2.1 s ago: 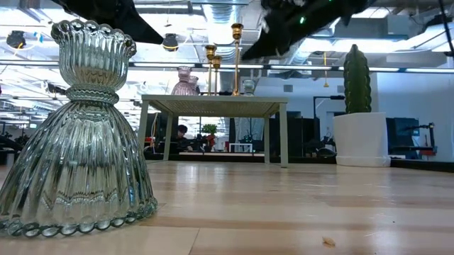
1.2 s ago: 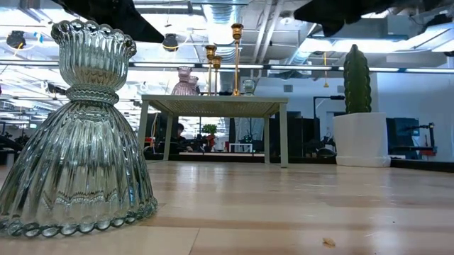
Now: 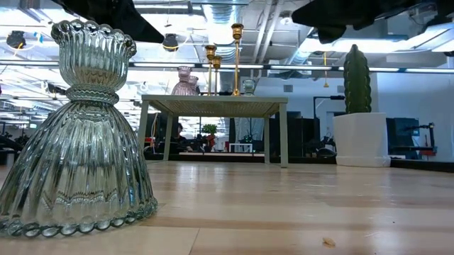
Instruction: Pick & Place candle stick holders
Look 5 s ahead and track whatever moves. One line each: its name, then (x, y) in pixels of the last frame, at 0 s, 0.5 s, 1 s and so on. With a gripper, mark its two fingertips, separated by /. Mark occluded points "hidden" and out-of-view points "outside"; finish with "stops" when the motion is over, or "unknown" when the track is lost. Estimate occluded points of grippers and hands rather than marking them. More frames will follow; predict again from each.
clear ribbed glass candle holder: (81, 138) (81, 138) (81, 138) (81, 138) (81, 138) (81, 138) (81, 138) (81, 138) (81, 138) (89, 138) (130, 139)
robot's left gripper: (163, 44)/(163, 44) (163, 43)/(163, 43) (162, 43)/(162, 43) (163, 44)/(163, 44) (147, 84)/(147, 84) (118, 103)/(118, 103) (105, 109)/(105, 109) (105, 130)/(104, 129) (76, 111)/(45, 100) outside (35, 147)/(34, 146)
robot's right gripper: (292, 19)/(292, 19) (306, 8)/(306, 8) (309, 4)/(309, 4) (306, 9)/(306, 9) (308, 12)/(308, 12) (297, 21)/(297, 21) (297, 23)/(297, 23) stops

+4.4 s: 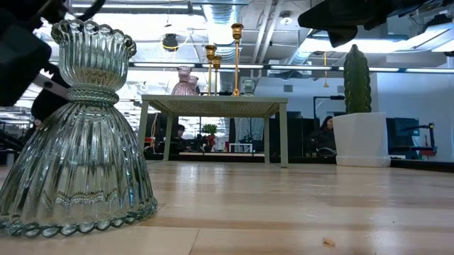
clear ribbed glass candle holder: (81, 138) (122, 139) (163, 140) (230, 145) (236, 145) (236, 145) (236, 145) (236, 145) (236, 145) (236, 145) (239, 135)
robot's left gripper: outside (27, 126)/(26, 125) (164, 177)/(164, 177) (239, 175)/(239, 175) (250, 133)/(250, 133) (168, 87)/(168, 87) (165, 93)/(165, 93) stops
robot's right gripper: (299, 22)/(299, 22) (299, 23)/(299, 23) (303, 26)/(303, 26) (306, 34)/(306, 34) (311, 60)/(311, 60) (324, 84)/(324, 84) (287, 117)/(287, 117) (257, 131)/(257, 131) (255, 138)/(254, 140) (240, 122)/(239, 132) (213, 131)/(218, 138)

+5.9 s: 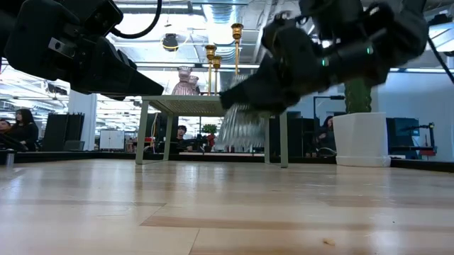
clear ribbed glass candle holder: (243, 115) (260, 73) (262, 68) (257, 82) stops
robot's left gripper: (163, 95)/(162, 95) (163, 95)/(162, 95) (163, 95)/(162, 95) (162, 96)/(162, 96) (162, 96)/(162, 96) (162, 96)/(162, 96) (158, 57)/(158, 56) outside (150, 8)/(150, 8) (154, 2)/(154, 2) outside
robot's right gripper: (220, 103)/(221, 107) (249, 41)/(251, 46) (251, 55)/(255, 58) (245, 80)/(249, 82) (247, 82)/(253, 84) (250, 62)/(259, 67) (275, 21)/(278, 32) outside outside outside outside

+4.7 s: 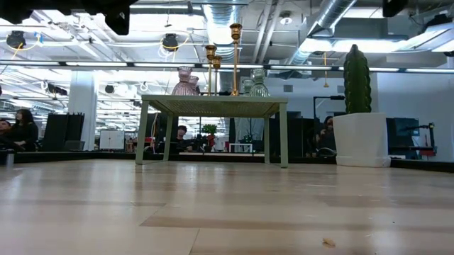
robot's left gripper: outside outside outside outside outside outside (105, 19)/(105, 18) (108, 61)/(108, 61) (108, 71)/(108, 70) (102, 76)/(101, 76) (104, 76)/(103, 76)
robot's right gripper: outside outside (371, 18)/(371, 18) (380, 26)/(380, 26) (379, 30)/(379, 30) (378, 31)/(378, 31) (378, 35)/(378, 35) (378, 36)/(378, 36) (378, 45)/(378, 45) (378, 50)/(378, 50) (378, 50)/(378, 50)

